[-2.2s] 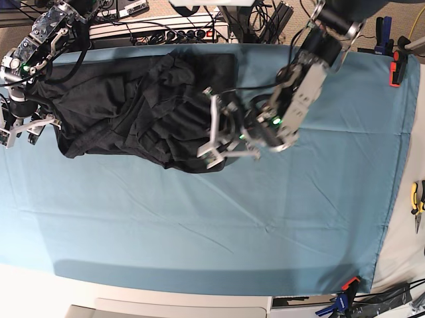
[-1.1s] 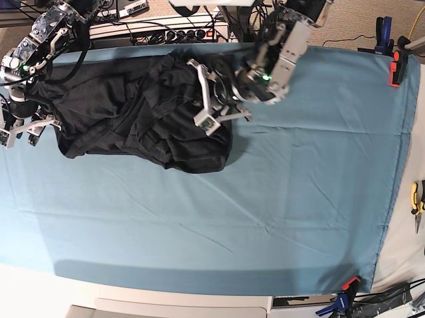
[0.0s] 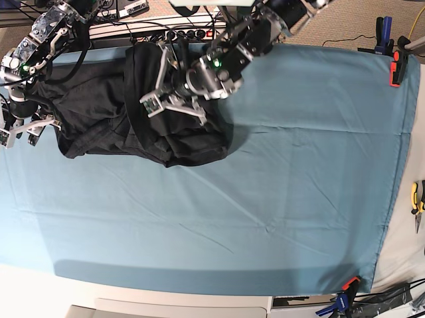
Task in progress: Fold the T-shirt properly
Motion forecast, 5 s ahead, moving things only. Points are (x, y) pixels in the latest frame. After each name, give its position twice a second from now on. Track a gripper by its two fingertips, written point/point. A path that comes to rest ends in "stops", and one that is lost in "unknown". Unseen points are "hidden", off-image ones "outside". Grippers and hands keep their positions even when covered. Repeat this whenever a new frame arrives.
robot's left gripper: (160, 95)/(160, 94) (227, 142)/(227, 142) (207, 132)/(207, 132) (211, 146)/(210, 146) (211, 150)/(211, 150) (244, 183)/(228, 173) (228, 160)/(213, 152) (219, 160)/(204, 151) (215, 157)/(200, 146) (217, 161)/(204, 152) (213, 165)/(212, 164)

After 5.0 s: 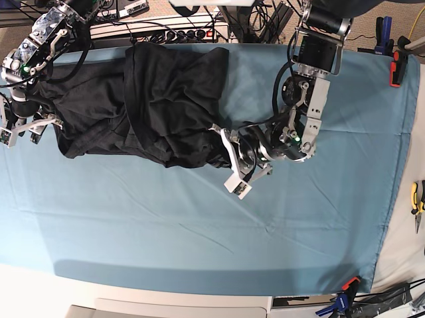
robot's left gripper: (213, 165)/(212, 164) (215, 190)/(214, 189) (210, 207)/(209, 207) (207, 219)/(206, 218) (196, 193)/(195, 193) (220, 169)/(219, 168) (218, 159)/(208, 146) (256, 225)/(240, 211) (361, 242)/(343, 233) (390, 250)/(372, 243) (390, 250)/(371, 243)
robot's right gripper: (42, 136)/(29, 130) (42, 136)/(29, 130) (42, 136)/(29, 130) (42, 136)/(29, 130) (42, 136)/(29, 130) (42, 136)/(29, 130) (45, 132)/(31, 125) (46, 137)/(32, 131) (59, 124)/(46, 118) (50, 111)/(39, 105) (74, 117)/(64, 113)

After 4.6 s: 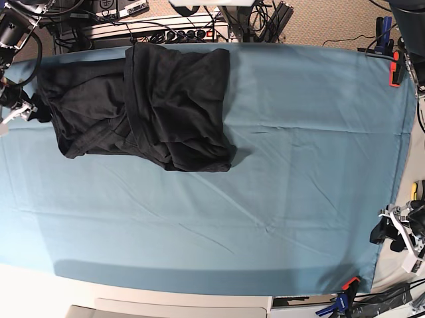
black T-shirt with colorful print: (141, 107) (141, 107) (144, 107) (167, 109) (180, 110) (182, 110) stops
robot's left gripper: (390, 250)/(371, 243) (390, 250)/(371, 243) (405, 250)/(390, 244) outside outside outside outside outside outside outside (423, 239)/(423, 239)
robot's right gripper: (54, 112)/(44, 106) (77, 116)/(68, 112) (83, 116)/(82, 116) (127, 129)/(126, 129) (174, 108)/(173, 109) (194, 121)/(192, 121) (222, 108)/(211, 118) (167, 132)/(166, 132) (132, 124)/(132, 124) (142, 132)/(142, 132) (200, 119)/(199, 119)

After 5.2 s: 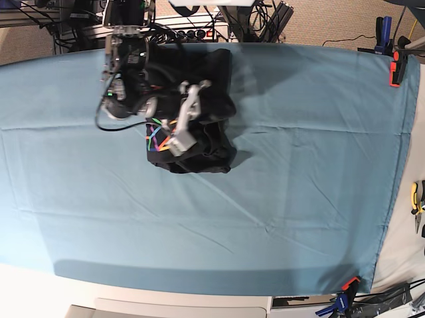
robot's left gripper: (423, 239)/(423, 239) outside (384, 182)/(384, 182) (315, 133)/(315, 133) (296, 109)/(296, 109) (268, 95)/(254, 89) (224, 76)/(211, 67) (225, 76)/(211, 67) (225, 77)/(212, 69) (224, 76)/(215, 71) (222, 79)/(221, 78)
robot's right gripper: (226, 105)/(226, 106) (250, 92)/(250, 93) (186, 154)/(186, 154) (153, 188)/(152, 188) (145, 209)/(145, 209) (174, 186)/(163, 186) (152, 185)/(142, 184) (161, 172)/(153, 168) (179, 156)/(170, 154) (182, 152)/(174, 151) (178, 148)/(177, 148)

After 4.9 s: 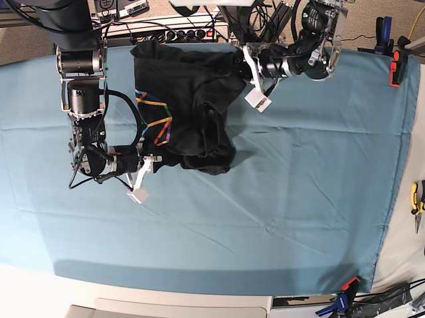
black T-shirt with colorful print: (187, 107) (187, 110) (207, 131) (225, 135) (237, 136) (236, 133) (234, 134) stops
robot's left gripper: (222, 76)/(220, 75) (226, 82)/(225, 81) (258, 123)/(256, 122) (277, 166)/(275, 165) (278, 168)/(276, 167) (280, 168)/(278, 166) (288, 172)/(276, 162) (309, 176)/(292, 164) (274, 178)/(274, 178) (256, 164)/(256, 164) (262, 162)/(262, 162)
robot's right gripper: (178, 148)/(177, 148) (164, 164)/(163, 164) (156, 174)/(155, 174) (168, 154)/(168, 154) (203, 114)/(202, 114) (189, 111)/(188, 111) (181, 113)/(176, 116) (153, 147)/(143, 150) (157, 174)/(157, 174) (248, 126)/(248, 127) (200, 122)/(200, 122)

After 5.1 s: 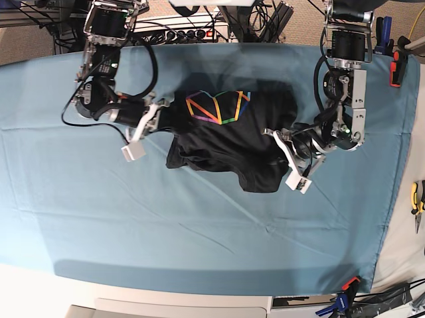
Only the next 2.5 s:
robot's left gripper: (268, 163)/(267, 163) (339, 186)/(339, 185) (355, 136)/(354, 136) (349, 30)/(349, 30) outside outside
robot's right gripper: (189, 122)/(189, 122) (147, 131)/(146, 131) (69, 70)/(68, 71) (56, 8)/(56, 8) outside outside

